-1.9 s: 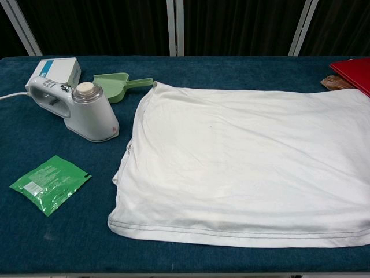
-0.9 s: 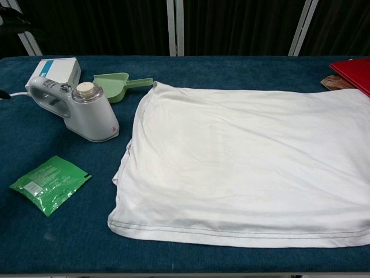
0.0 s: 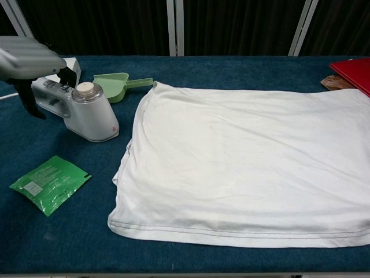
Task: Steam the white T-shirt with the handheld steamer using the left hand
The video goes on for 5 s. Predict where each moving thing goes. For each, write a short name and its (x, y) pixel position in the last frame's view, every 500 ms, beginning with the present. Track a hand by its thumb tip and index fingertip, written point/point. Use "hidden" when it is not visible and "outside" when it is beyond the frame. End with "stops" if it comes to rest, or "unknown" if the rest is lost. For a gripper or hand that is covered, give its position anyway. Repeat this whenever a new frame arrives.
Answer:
white handheld steamer: (79, 110) (79, 111) (78, 111) (75, 112) (72, 112) (76, 104) (104, 97) (159, 125) (184, 133) (155, 111) (127, 95)
left robot hand: (46, 118)/(73, 89) (50, 123)/(75, 94) (53, 127)/(74, 100) (53, 127)/(65, 107) (57, 121)/(61, 107) (62, 116)/(62, 104) (87, 112)/(86, 100) (140, 133)/(144, 121) (166, 139)/(173, 127) (142, 120)/(146, 107) (115, 106)/(117, 95)
right robot hand: outside outside outside outside outside outside outside outside (364, 165)/(369, 163) (367, 161)/(369, 161) (367, 157)/(369, 156)

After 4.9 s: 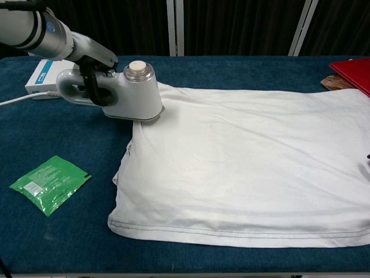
white handheld steamer: (118, 93) (165, 102) (190, 112) (179, 134) (170, 140) (168, 107) (143, 101) (151, 114) (178, 140) (160, 120) (115, 96)
left robot hand: (106, 104)/(108, 93) (152, 115)/(155, 102) (177, 125)/(180, 112) (163, 145)/(169, 131) (153, 150)/(159, 136) (155, 120)/(158, 108) (132, 115)/(134, 103) (138, 126)/(141, 114) (163, 150)/(167, 137) (148, 134)/(151, 121) (105, 112)/(106, 100)

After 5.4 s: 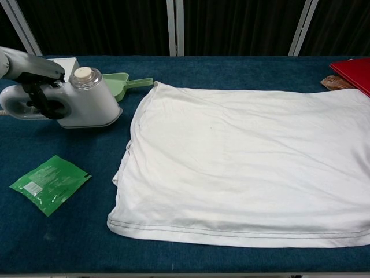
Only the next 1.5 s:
left robot hand: (62, 116)/(59, 104) (58, 104)/(65, 86) (6, 86)/(16, 83) outside

